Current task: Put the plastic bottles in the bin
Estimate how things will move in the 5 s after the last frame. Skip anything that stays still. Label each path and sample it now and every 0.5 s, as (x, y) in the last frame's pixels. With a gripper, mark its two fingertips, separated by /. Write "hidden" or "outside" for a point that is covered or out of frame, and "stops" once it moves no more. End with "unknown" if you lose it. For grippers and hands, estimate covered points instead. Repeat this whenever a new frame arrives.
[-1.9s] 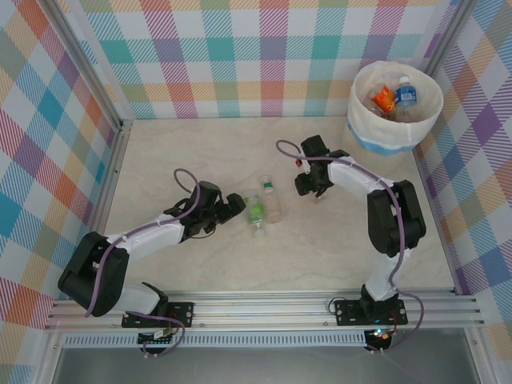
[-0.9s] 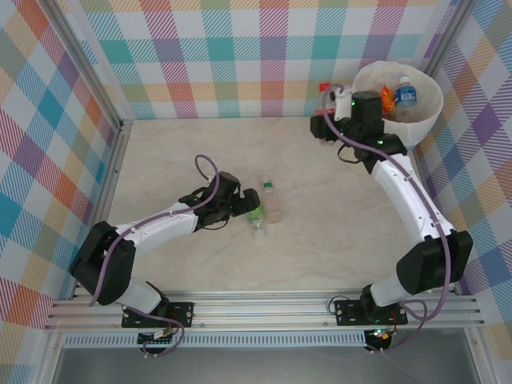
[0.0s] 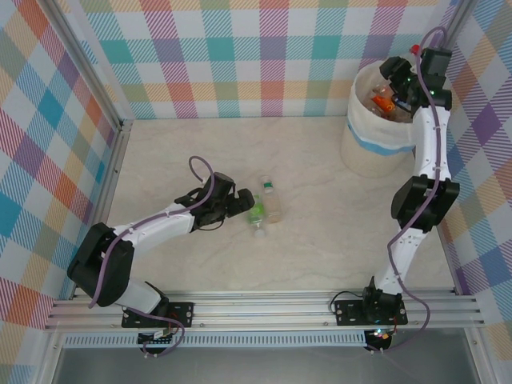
clear bottle with red cap: (402, 74) (387, 88) (375, 100) stops
robot's left gripper: (223, 210)/(247, 200) (220, 212)/(244, 201) (219, 213)/(243, 203) (218, 214)/(242, 204) (218, 215)/(242, 204) (220, 216)/(244, 204) (225, 220)/(248, 207) (218, 223)/(242, 212) (217, 226)/(240, 214) (219, 226)/(241, 212) (222, 223)/(243, 209)
robot's right gripper: (385, 67)/(394, 80) (383, 63)/(391, 84) (380, 62)/(389, 84) (374, 60)/(387, 82) (368, 79)/(390, 97) (322, 138)/(346, 139) (274, 199)/(299, 195) (260, 206)/(286, 205) (266, 202)/(289, 203) (263, 206)/(283, 203) (270, 205)/(285, 202)

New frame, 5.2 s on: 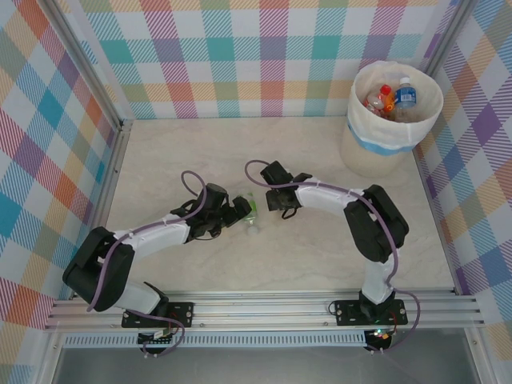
clear bottle with dark green neck band: (277, 193) (311, 155) (383, 83) hidden hidden (411, 113) stops
bottle with lime green label: (249, 211) (249, 211) (249, 211) (249, 211) (249, 211) hidden (253, 206) (265, 195) (272, 188) (275, 186) (306, 164)
robot's left gripper: (225, 223)/(246, 209) (226, 225)/(247, 211) (226, 224)/(246, 209) (228, 219)/(248, 205) (227, 220)/(251, 210) (238, 230)/(265, 226) (249, 229)/(257, 228) (260, 215)/(267, 217) (268, 212)/(274, 214) (265, 207)/(280, 212) (242, 197)/(266, 200)
robot's right gripper: (275, 202)/(289, 199) (301, 159)/(318, 157) (362, 89)/(380, 92) (401, 84)/(420, 89) (413, 92)/(444, 98) (348, 99)/(383, 100) (318, 133)/(344, 139) (287, 161)/(304, 172) (271, 172)/(287, 179) (275, 174)/(283, 177) (308, 150)/(318, 155)

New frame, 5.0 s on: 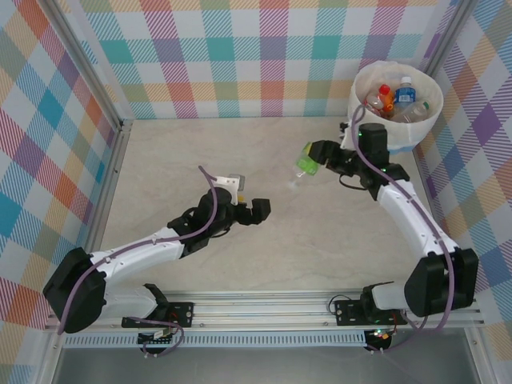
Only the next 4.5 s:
bottle with lime green label: (306, 164) (356, 118) (375, 103) (381, 95) (373, 97) stops
robot's left gripper: (242, 197)/(267, 200) (214, 197)/(240, 194) (196, 199)/(222, 192) (192, 201)/(217, 193) (172, 200)/(197, 188) (137, 195)/(163, 178) (136, 202)/(163, 191) (155, 198)/(182, 193) stops
robot's right gripper: (307, 150)/(317, 155) (364, 103)/(374, 110) (407, 76)/(417, 87) (392, 74)/(403, 87) (400, 86)/(422, 103) (381, 127)/(409, 138) (353, 196)/(377, 205) (346, 200)/(370, 206) (333, 187)/(358, 185) (339, 179)/(366, 179)

